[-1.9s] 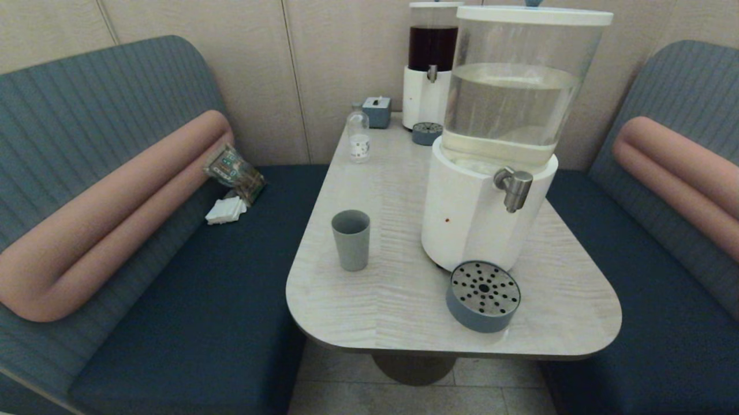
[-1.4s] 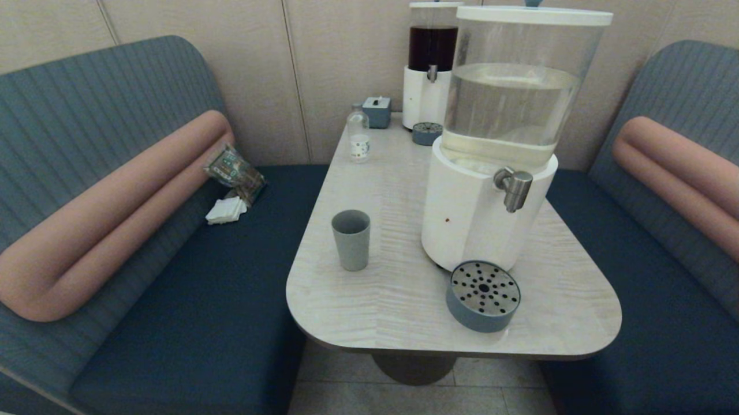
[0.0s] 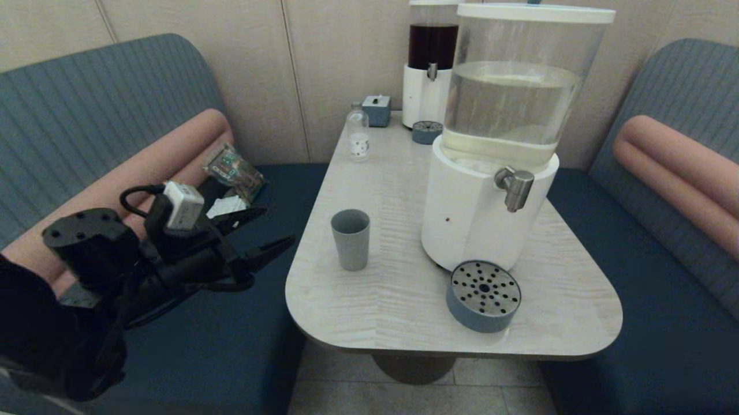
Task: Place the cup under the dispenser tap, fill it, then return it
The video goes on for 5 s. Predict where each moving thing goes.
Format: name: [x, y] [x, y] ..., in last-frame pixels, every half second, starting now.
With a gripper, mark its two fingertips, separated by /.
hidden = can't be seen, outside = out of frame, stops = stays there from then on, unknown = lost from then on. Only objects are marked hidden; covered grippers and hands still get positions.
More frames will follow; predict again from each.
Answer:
grey cup: [351, 240] [351, 240] [351, 240] [351, 240] [351, 240] [351, 237] [350, 234] [349, 226] [379, 221] [421, 223] [456, 234]
left gripper: [296, 239]/[268, 209] [315, 245]/[289, 214] [331, 255]/[307, 224] [346, 258]/[324, 227] [358, 249]/[337, 221] [367, 243]/[343, 217] [369, 236]/[345, 215] [369, 228]/[344, 209] [404, 226]/[375, 205] [449, 231]/[418, 207] [484, 243]/[452, 218]

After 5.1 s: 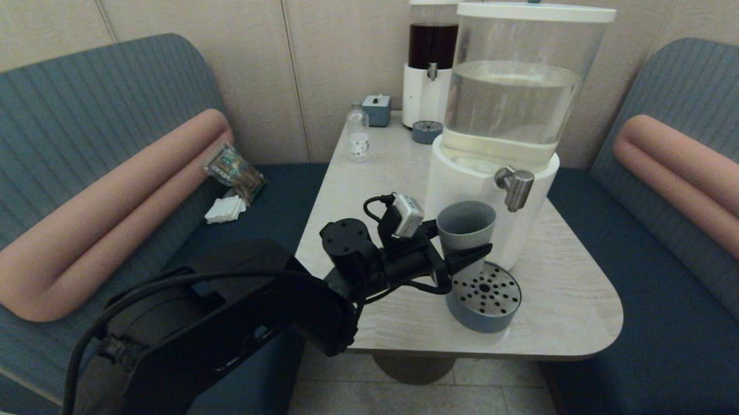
grey cup: [465, 237] [473, 245] [479, 251] [484, 256] [491, 257] [498, 257] stops
left gripper: [493, 247]/[461, 221] [500, 254]/[469, 228] [505, 259]/[474, 233] [511, 265]/[479, 237] [517, 268]/[484, 233] [522, 273]/[486, 230] [503, 294]/[470, 249] [455, 287]/[424, 252] [217, 201]/[192, 157] [23, 188]/[14, 71] outside

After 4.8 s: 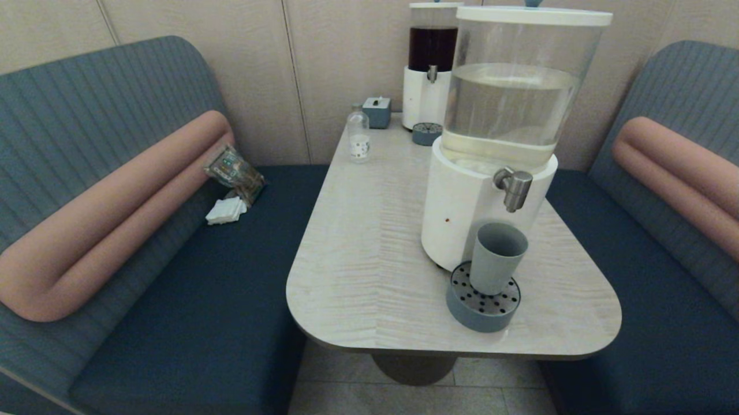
right gripper: outside outside outside outside outside outside outside [596, 154]/[594, 148] [561, 167]/[560, 162] [543, 172]/[542, 168] [533, 164]/[531, 160]

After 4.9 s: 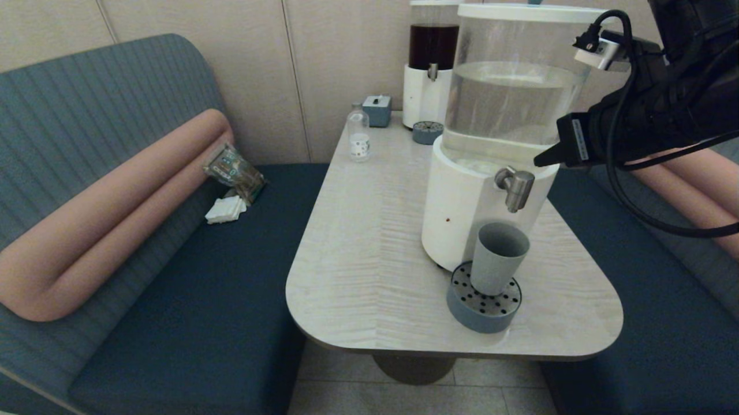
right gripper: [535, 164]/[533, 159] [519, 168]/[518, 164] [511, 167]/[510, 163] [507, 168]/[505, 163] [503, 167]/[502, 162] [500, 165]/[498, 161] [499, 166]/[498, 161] [497, 169]/[496, 164] [493, 169]/[492, 164] [540, 151]/[539, 145] [663, 143]/[662, 135]

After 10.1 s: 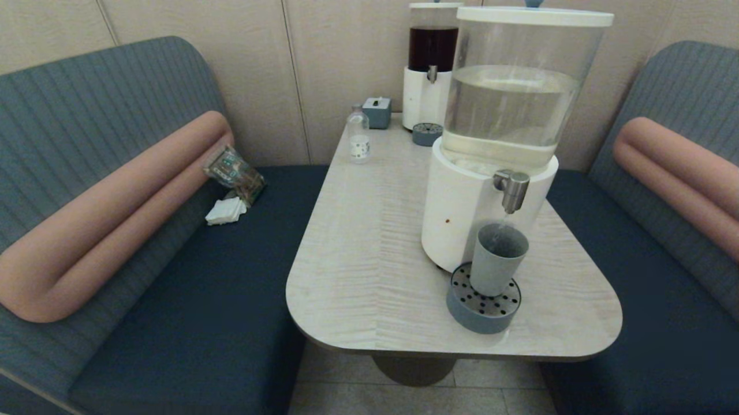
left gripper: outside [274, 171]/[268, 163] [326, 171]/[321, 163] [403, 187]/[399, 179] [443, 191]/[440, 185] [463, 178]/[459, 172] [480, 180]/[476, 175] [494, 180]/[491, 175] [499, 175]/[495, 169] [504, 169]/[500, 163] [510, 163]/[506, 158]

